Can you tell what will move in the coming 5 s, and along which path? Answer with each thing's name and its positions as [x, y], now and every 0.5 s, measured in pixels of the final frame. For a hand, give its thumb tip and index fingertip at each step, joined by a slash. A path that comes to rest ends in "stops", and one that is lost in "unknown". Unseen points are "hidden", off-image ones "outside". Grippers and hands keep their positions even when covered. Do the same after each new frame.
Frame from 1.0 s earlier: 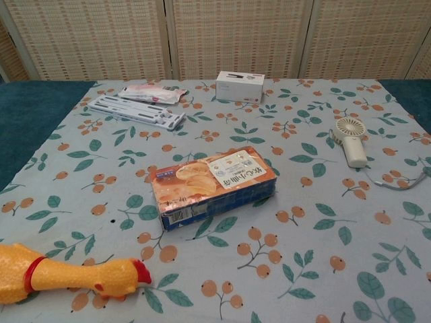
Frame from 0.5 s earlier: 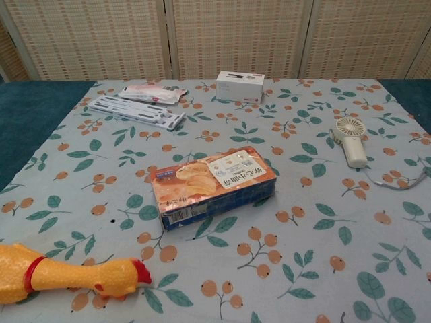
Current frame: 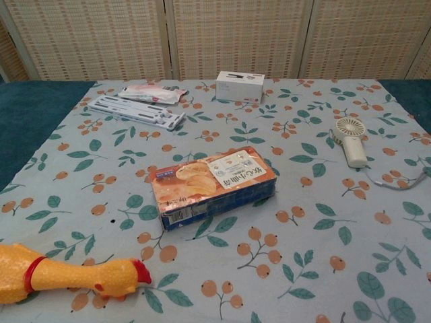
robot hand: outside [414, 128]/[378, 124] [389, 141]/[356, 121] [390, 141]/[361, 123] [390, 147]/[364, 131] [384, 151]/[359, 136] [378, 151]/[353, 136] [379, 154]/[355, 136] [381, 155]/[357, 136] [382, 153]/[358, 136] [398, 139]/[368, 124]

